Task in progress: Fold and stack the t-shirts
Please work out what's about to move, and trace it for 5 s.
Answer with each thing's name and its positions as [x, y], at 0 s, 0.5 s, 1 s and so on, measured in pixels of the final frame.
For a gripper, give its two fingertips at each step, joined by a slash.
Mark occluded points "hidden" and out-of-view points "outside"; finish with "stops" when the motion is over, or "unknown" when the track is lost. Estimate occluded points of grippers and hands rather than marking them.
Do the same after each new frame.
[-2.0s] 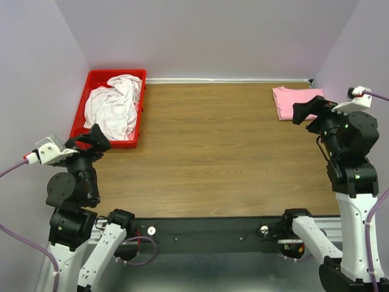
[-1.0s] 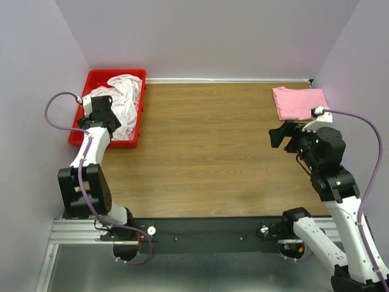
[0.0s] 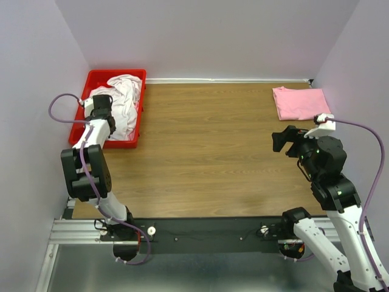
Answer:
white t-shirt: [114, 108] [114, 108] [114, 108] [117, 106] [169, 118] [221, 129] [222, 147] [208, 169] stops
robot's left gripper: [99, 137]/[106, 133] [95, 138]/[104, 131] [100, 138]/[103, 136] [98, 122]/[98, 122] [135, 32]/[135, 32] [228, 20]/[228, 20] [160, 46]/[160, 46] [159, 111]/[159, 111] [152, 125]/[152, 125] [149, 124]/[149, 124] [148, 124]/[148, 124]
robot's right gripper: [274, 133]/[296, 135] [275, 134]/[298, 136] [277, 135]/[300, 137] [277, 135]/[300, 137] [275, 131]/[298, 133] [274, 125]/[296, 126] [264, 126]/[286, 127] [242, 153]/[258, 155] [229, 160]/[239, 161] [219, 162]/[229, 156] [221, 152]/[229, 146]

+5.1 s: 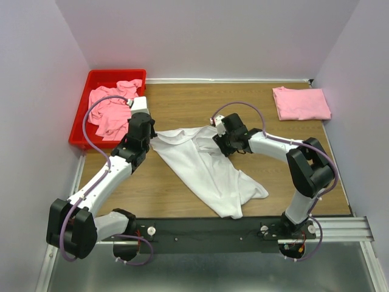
white t-shirt: [207, 169] [206, 165] [207, 147] [209, 104] [209, 107] [213, 132] [214, 147] [214, 144] [213, 141] [213, 141] [210, 140]
robot's left gripper: [147, 124]/[147, 124] [147, 124]/[147, 124] [137, 97]/[137, 97] [122, 70]/[122, 70] [91, 66]/[91, 66] [94, 63]/[94, 63] [146, 100]/[146, 100] [156, 94]/[156, 94] [157, 94]/[157, 94] [156, 98]/[156, 98] [152, 68]/[152, 68]
robot's right gripper: [222, 152]/[229, 146] [221, 147]/[222, 146] [238, 100]/[238, 100] [283, 69]/[283, 69] [334, 59]/[334, 59] [324, 55]/[324, 55] [266, 100]/[266, 100] [264, 104]/[264, 104] [262, 109]/[262, 109] [265, 111]/[265, 111] [266, 103]/[266, 103]

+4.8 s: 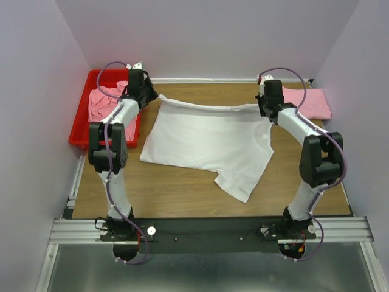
white t-shirt: [213, 141] [207, 138] [205, 137] [206, 138] [227, 142] [232, 144] [232, 144] [225, 158] [225, 161] stops
robot's left gripper: [156, 93]/[156, 93] [152, 76]/[161, 71] [141, 74]/[157, 69] [138, 126]/[153, 122] [140, 143]/[154, 138] [163, 155]/[170, 154] [177, 157]/[179, 157] [167, 170]/[168, 169] [161, 149]/[171, 146] [170, 153]/[176, 152] [170, 157]/[175, 156]
robot's right gripper: [266, 109]/[266, 109] [260, 97]/[266, 96] [253, 106]/[260, 106] [248, 149]/[252, 150] [276, 146]/[284, 152] [258, 151]/[268, 155] [249, 159]/[260, 162] [238, 175]/[250, 179] [243, 148]/[254, 151] [250, 122]/[251, 123] [248, 121]/[249, 121]

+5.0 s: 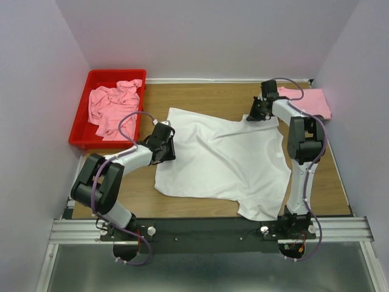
robot's left gripper: [170, 158]/[175, 157] [164, 160]/[169, 159] [155, 118]/[167, 115] [156, 106]/[168, 105] [159, 112]/[170, 111] [163, 111]/[166, 111] [163, 111]/[163, 111] [162, 110]/[162, 110] [159, 110]/[159, 110] [155, 105]/[155, 105] [153, 120]/[153, 120]
robot's right gripper: [247, 119]/[248, 119] [241, 102]/[245, 103] [256, 99]/[266, 101] [258, 115]/[268, 118] [262, 112]/[272, 115] [265, 112]/[275, 115] [269, 108]/[277, 110] [265, 109]/[270, 109] [266, 109]/[266, 109] [269, 103]/[269, 103] [273, 115]/[273, 115]

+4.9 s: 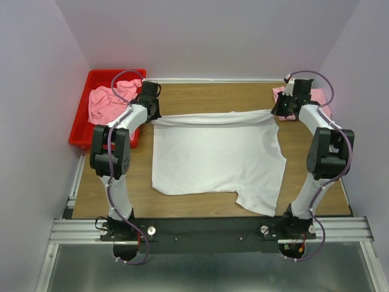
robot's left gripper: [153, 117]/[153, 117] [154, 131]/[154, 131] [153, 135]/[158, 134] [143, 128]/[158, 125] [136, 134]/[152, 131] stops
robot's right gripper: [273, 112]/[273, 112] [275, 124]/[275, 124] [271, 130]/[277, 132] [263, 112]/[270, 113] [255, 114]/[262, 115] [255, 114]/[257, 114] [256, 114]/[256, 114] [257, 133]/[257, 133] [262, 143]/[262, 143] [265, 155]/[266, 155] [267, 154]/[274, 157]

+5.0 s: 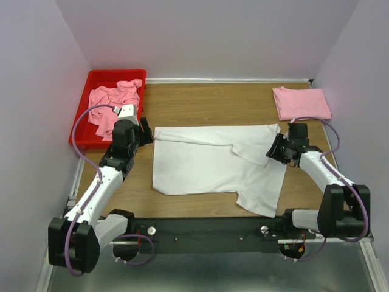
white t-shirt: [222, 164] [222, 164] [222, 164] [222, 165] [223, 166] [224, 170] [224, 170] [224, 170] [224, 170] [225, 165] [225, 153]
robot's left gripper: [135, 132]/[151, 129] [144, 128]/[160, 125] [133, 133]/[150, 129] [133, 133]/[149, 129] [133, 133]/[149, 129] [133, 133]/[150, 130] [133, 133]/[150, 130] [135, 134]/[152, 131] [156, 145]/[167, 143] [161, 142]/[171, 140] [162, 130]/[169, 128]
robot's right gripper: [267, 154]/[274, 157] [216, 130]/[226, 129] [180, 129]/[188, 127] [173, 137]/[181, 136] [171, 143]/[178, 141] [171, 155]/[178, 152] [171, 157]/[177, 154] [173, 159]/[179, 156] [239, 125]/[245, 126] [269, 127]/[270, 128] [270, 115]/[271, 116]

